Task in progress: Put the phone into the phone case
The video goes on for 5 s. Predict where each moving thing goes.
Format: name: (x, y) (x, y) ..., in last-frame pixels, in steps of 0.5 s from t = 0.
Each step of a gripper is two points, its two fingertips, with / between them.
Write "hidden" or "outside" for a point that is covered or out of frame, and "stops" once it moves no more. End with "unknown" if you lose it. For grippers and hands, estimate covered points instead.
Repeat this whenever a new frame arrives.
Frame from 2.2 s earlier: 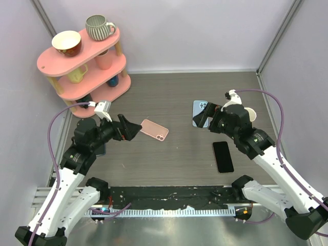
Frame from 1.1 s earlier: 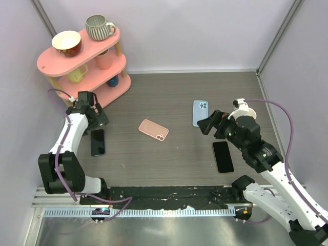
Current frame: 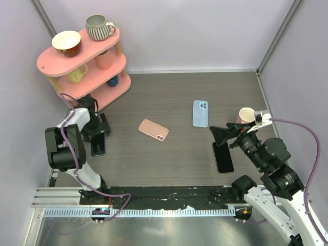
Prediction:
pink phone case: (153, 130) (153, 130) (153, 130) (153, 130) (153, 130) (155, 134) (158, 141) (162, 150) stops
black phone with blue edge: (98, 142) (103, 143) (105, 143) (105, 143) (105, 143) (105, 143) (105, 143) (105, 143) (105, 143) (108, 142) (118, 138)
robot's left gripper: (91, 142)/(107, 135) (101, 144)/(116, 137) (101, 142)/(119, 138) (99, 143)/(116, 138) (97, 144)/(111, 134) (95, 146)/(110, 136) (97, 146)/(111, 136) (99, 147)/(114, 138) (98, 147)/(112, 139) (100, 145)/(112, 139) (107, 140)/(119, 135)
robot's right gripper: (210, 126)/(226, 123) (203, 124)/(218, 122) (178, 125)/(188, 124) (172, 125)/(179, 127) (167, 131)/(174, 135) (165, 133)/(170, 135) (173, 132)/(173, 132) (169, 135)/(169, 134) (164, 141)/(167, 133) (160, 127)/(170, 115) (176, 122)/(189, 119)

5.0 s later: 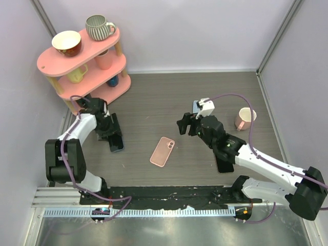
pink phone case: (162, 152) (162, 152) (162, 152) (162, 152) (162, 152) (162, 152) (163, 152) (167, 153) (170, 154) (171, 153) (173, 152)
black phone with blue edge: (115, 138) (152, 137) (163, 144) (164, 148) (164, 151) (164, 151) (164, 151) (167, 152) (170, 153) (171, 152) (173, 151)
robot's left gripper: (110, 140)/(122, 135) (146, 135)/(159, 138) (158, 141)/(170, 146) (159, 147)/(171, 151) (159, 148)/(166, 151) (158, 142)/(166, 143) (149, 145)/(150, 145) (158, 158)/(158, 158) (157, 158)/(158, 157) (162, 149)/(163, 149) (163, 149)/(164, 148)
robot's right gripper: (178, 122)/(192, 119) (193, 130)/(207, 130) (198, 129)/(212, 130) (199, 129)/(213, 130) (198, 129)/(212, 131) (194, 134)/(204, 137) (188, 152)/(188, 152) (181, 153)/(182, 153) (182, 148)/(183, 148) (180, 140)/(181, 140) (180, 142)/(181, 142)

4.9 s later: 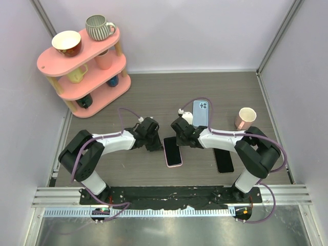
pink phone case: (173, 152) (173, 152) (173, 152) (173, 152) (173, 152) (175, 152) (177, 152) (177, 152) (177, 153) (178, 152) (177, 141)
black phone with blue edge: (173, 151) (173, 151) (173, 151) (173, 151) (173, 151) (175, 151) (177, 151) (177, 151) (177, 152) (177, 151) (177, 141)
robot's left gripper: (162, 149)/(163, 148) (161, 148)/(163, 147) (161, 145)/(165, 144) (161, 147)/(166, 146) (165, 148)/(169, 147) (167, 148)/(169, 148) (168, 149)/(170, 148) (169, 149)/(170, 148) (170, 150)/(171, 149) (166, 147)/(168, 146) (154, 128)/(163, 128)
robot's right gripper: (179, 141)/(180, 141) (182, 139)/(185, 139) (180, 154)/(182, 154) (180, 155)/(185, 155) (177, 153)/(186, 153) (174, 152)/(183, 151) (175, 148)/(183, 150) (175, 147)/(182, 150) (176, 149)/(179, 150) (178, 149)/(179, 149) (178, 137)/(179, 136)

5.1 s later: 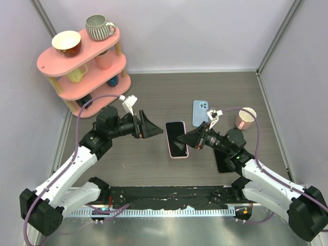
pink phone case: (177, 140) (173, 143) (171, 146) (171, 147) (171, 145) (170, 141) (168, 142) (168, 143) (169, 146) (171, 152) (171, 155)
black phone with blue edge: (177, 139) (173, 142) (171, 146) (171, 147) (171, 144) (170, 141) (168, 141) (168, 143) (169, 146) (171, 152) (171, 155)
robot's left gripper: (155, 129)/(163, 130) (163, 132)/(165, 133) (164, 132)/(164, 132) (164, 134)/(164, 135) (162, 136)/(164, 137) (164, 143)/(165, 144) (167, 146)/(167, 146) (167, 148)/(167, 149) (166, 148)/(167, 151) (163, 144)/(164, 149) (164, 144)/(165, 145)
robot's right gripper: (178, 137)/(179, 136) (175, 139)/(174, 138) (172, 142)/(172, 141) (170, 142)/(171, 140) (170, 140)/(170, 140) (171, 135)/(171, 134) (169, 135)/(169, 132) (167, 127)/(167, 126) (167, 130)/(167, 128) (170, 137)/(170, 136) (168, 141)/(169, 139)

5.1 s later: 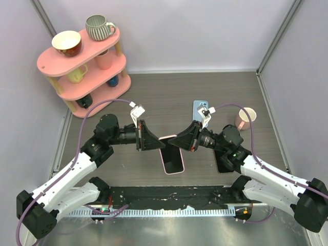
pink phone case: (171, 155) (171, 156) (170, 156) (171, 157) (171, 159) (171, 160) (171, 160) (164, 157) (148, 144) (142, 139) (143, 139)
black phone with blue edge: (171, 155) (171, 156) (170, 156) (171, 157) (171, 159) (171, 160) (171, 160) (164, 157) (148, 144) (142, 138) (143, 139)
robot's left gripper: (164, 144)/(164, 145) (161, 142)/(164, 147) (164, 146)/(164, 147) (165, 146)/(166, 147) (165, 148)/(166, 148) (165, 148)/(166, 148) (161, 143)/(165, 143) (130, 122)/(146, 123) (109, 125)/(127, 125) stops
robot's right gripper: (168, 141)/(169, 139) (168, 142)/(169, 141) (167, 142)/(168, 141) (171, 142)/(172, 141) (171, 144)/(172, 142) (173, 148)/(174, 146) (174, 146)/(174, 146) (170, 146)/(171, 146) (146, 129)/(147, 129) (145, 129)/(148, 131) (171, 123)/(181, 125)

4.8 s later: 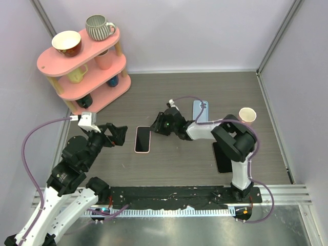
light blue phone case: (200, 114) (200, 114) (200, 114) (196, 120) (191, 131) (189, 141) stops
robot's right gripper: (151, 128)/(156, 130) (194, 128)/(210, 128) (191, 114)/(201, 114) (192, 119)/(193, 119) (181, 143)/(182, 143) (181, 146)/(186, 146) (197, 139)/(214, 137) (206, 142)/(223, 136) (210, 147)/(226, 142) (213, 148)/(229, 144) (213, 148)/(227, 145)

